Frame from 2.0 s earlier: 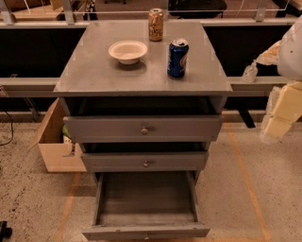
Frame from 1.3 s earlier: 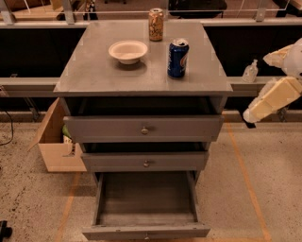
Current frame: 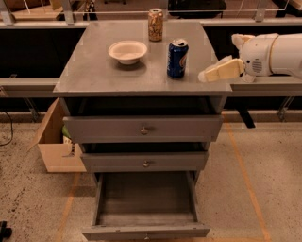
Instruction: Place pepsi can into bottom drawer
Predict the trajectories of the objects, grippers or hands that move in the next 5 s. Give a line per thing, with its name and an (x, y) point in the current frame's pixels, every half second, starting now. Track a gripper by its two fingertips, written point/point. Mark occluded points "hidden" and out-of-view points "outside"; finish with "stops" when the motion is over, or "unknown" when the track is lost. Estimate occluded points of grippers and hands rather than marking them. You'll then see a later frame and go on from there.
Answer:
blue Pepsi can: (178, 59) (178, 59) (178, 59) (178, 59) (178, 59) (179, 57) (184, 54) (190, 57) (190, 68) (188, 82) (174, 110)
white robot gripper with cream fingers: (200, 78)/(233, 37) (189, 75)/(224, 39) (179, 73)/(215, 42) (170, 70)/(207, 43) (163, 66)/(200, 41) (168, 60)/(188, 45) (174, 56)/(186, 44) (179, 60)/(190, 47) (179, 72)/(191, 56) (178, 87)/(189, 70) (164, 118)/(175, 96)

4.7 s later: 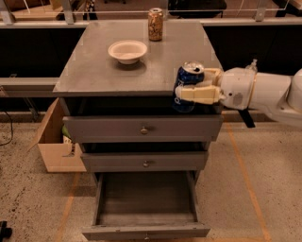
blue Pepsi can: (188, 87) (168, 121) (155, 142) (147, 153) (143, 161) (135, 175) (127, 185) (120, 197) (119, 203) (124, 205) (134, 205)
white robot gripper with cream fingers: (177, 92)/(189, 74) (157, 131)/(168, 108) (146, 153)/(154, 126) (139, 166)/(145, 137) (134, 173)/(142, 145) (126, 186)/(133, 161) (119, 196)/(126, 173) (113, 208)/(120, 185) (113, 214)/(119, 192) (119, 216)/(125, 194) (129, 214)/(134, 195)

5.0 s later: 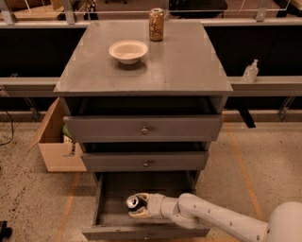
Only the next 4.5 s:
blue Pepsi can: (134, 205) (135, 200) (134, 199) (135, 198) (136, 197) (138, 197) (143, 199) stops
white robot gripper with cream fingers: (129, 214)/(134, 195) (131, 209)/(136, 190) (130, 206)/(135, 189) (131, 205)/(136, 188) (132, 204)/(138, 187) (133, 206)/(140, 184) (134, 216)/(145, 179) (139, 208)/(147, 185) (149, 204)/(155, 190) (163, 200)/(167, 193)

